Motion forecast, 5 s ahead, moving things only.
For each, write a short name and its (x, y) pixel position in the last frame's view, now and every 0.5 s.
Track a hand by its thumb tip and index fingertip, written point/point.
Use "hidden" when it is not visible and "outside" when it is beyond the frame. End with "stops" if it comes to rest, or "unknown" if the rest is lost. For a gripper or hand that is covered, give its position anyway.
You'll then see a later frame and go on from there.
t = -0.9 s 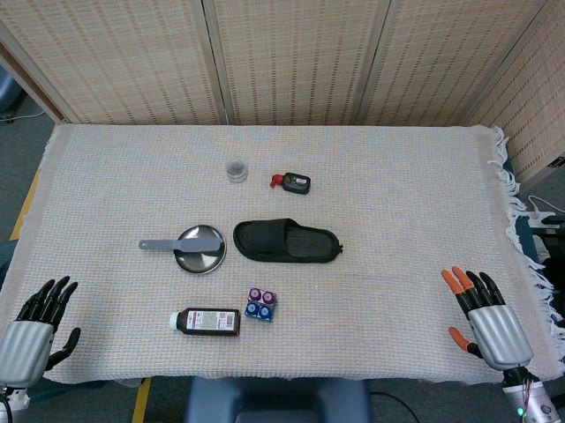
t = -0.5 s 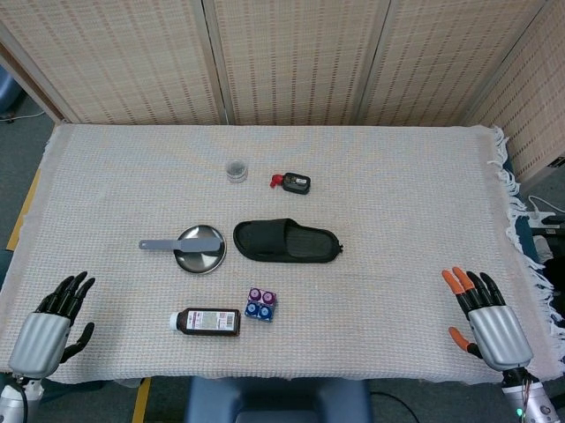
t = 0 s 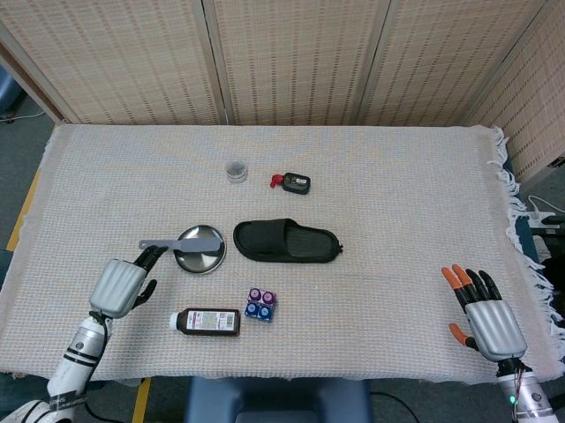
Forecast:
grey shoe brush: (180, 245) (180, 245) (180, 245) (180, 245) (179, 246) (181, 246) (190, 240) (202, 236) (218, 236) (234, 239) (229, 236)
left robot hand: (154, 280)/(167, 248) (177, 267)/(186, 237) (194, 257)/(200, 232) (197, 255)/(204, 232) (198, 255)/(206, 232) (200, 254)/(208, 233) (210, 249)/(217, 226) (222, 247)/(229, 222) (236, 249)/(243, 228) (248, 252)/(257, 228) (244, 249)/(253, 227)
right robot hand: (450, 324)/(443, 269) (451, 324)/(443, 269) (452, 325)/(444, 269) (454, 324)/(446, 269) (455, 324)/(447, 269) (447, 323)/(438, 269) (379, 284)/(360, 248) (344, 271)/(319, 243) (335, 276)/(311, 250) stops

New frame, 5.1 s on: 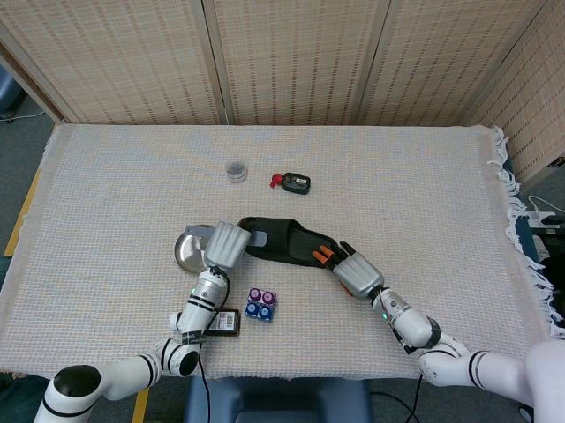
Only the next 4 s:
grey shoe brush: (227, 235) (235, 240) (235, 240) (219, 236) (196, 240) (177, 245) (179, 239) stops
left robot hand: (242, 249)/(252, 227) (250, 254)/(260, 231) (250, 253)/(259, 230) (235, 248)/(243, 226) (215, 250)/(222, 227) (197, 256)/(204, 233) (198, 259)/(203, 232) (161, 277)/(162, 243) (102, 305)/(96, 261)
right robot hand: (339, 279)/(313, 253) (339, 279)/(313, 252) (340, 280)/(314, 253) (342, 280)/(315, 253) (343, 278)/(317, 247) (346, 274)/(320, 232) (350, 277)/(323, 235) (389, 292)/(368, 247) (441, 310)/(428, 262)

